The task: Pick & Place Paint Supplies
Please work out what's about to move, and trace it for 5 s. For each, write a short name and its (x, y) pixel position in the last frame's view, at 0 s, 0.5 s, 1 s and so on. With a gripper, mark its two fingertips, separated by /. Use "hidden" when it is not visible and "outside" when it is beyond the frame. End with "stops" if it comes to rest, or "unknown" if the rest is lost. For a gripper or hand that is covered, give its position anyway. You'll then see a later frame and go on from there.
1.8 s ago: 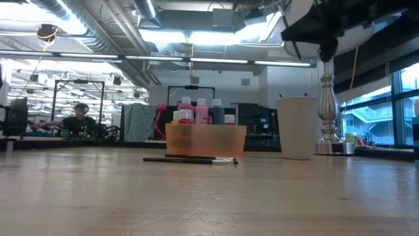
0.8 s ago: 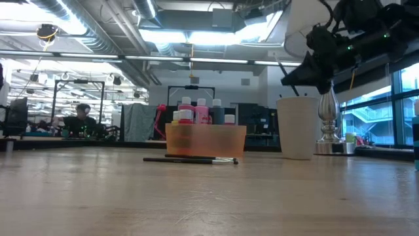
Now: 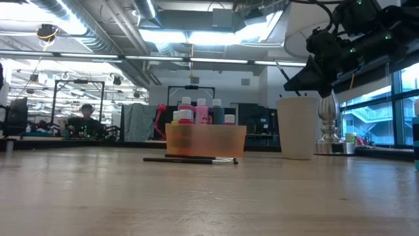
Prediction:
thin black paintbrush: (291, 85) (289, 95) (287, 105) (286, 109) stops
robot's right gripper: (283, 88)/(284, 89) (286, 93)/(287, 94) (286, 90)/(286, 94) (271, 42)/(271, 51) outside outside outside outside outside stops

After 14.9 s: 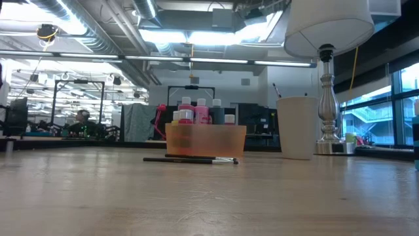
green paint bottle: hidden hidden hidden hidden hidden (245, 9) (238, 39) (228, 84) (231, 107) (232, 118) (232, 122)
robot's right gripper: outside outside outside outside outside outside (244, 16)/(246, 25) (232, 69)/(235, 75) (233, 90)/(237, 94) (232, 103)/(237, 106) (233, 106)/(238, 109)

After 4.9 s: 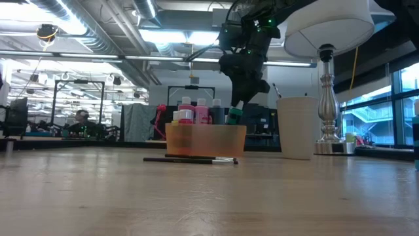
green paint bottle: (232, 121) (232, 124) (232, 132) (232, 134) (226, 133) stops
robot's right gripper: (234, 105)/(238, 108) (232, 108)/(237, 110) (234, 117)/(238, 119) (233, 120)/(237, 122) (231, 121)/(237, 124) (232, 120)/(238, 123) (239, 95)/(245, 99) outside/(250, 11) outside outside (238, 51)/(241, 62)

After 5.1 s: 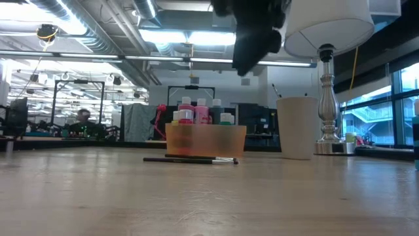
robot's right gripper: (236, 67)/(241, 74) (237, 99)/(244, 105) (237, 136)/(244, 138) (232, 142)/(239, 144) (230, 143)/(236, 146) (233, 151)/(240, 153) (232, 155)/(238, 157) (237, 165)/(242, 165) (234, 166)/(239, 166) stops

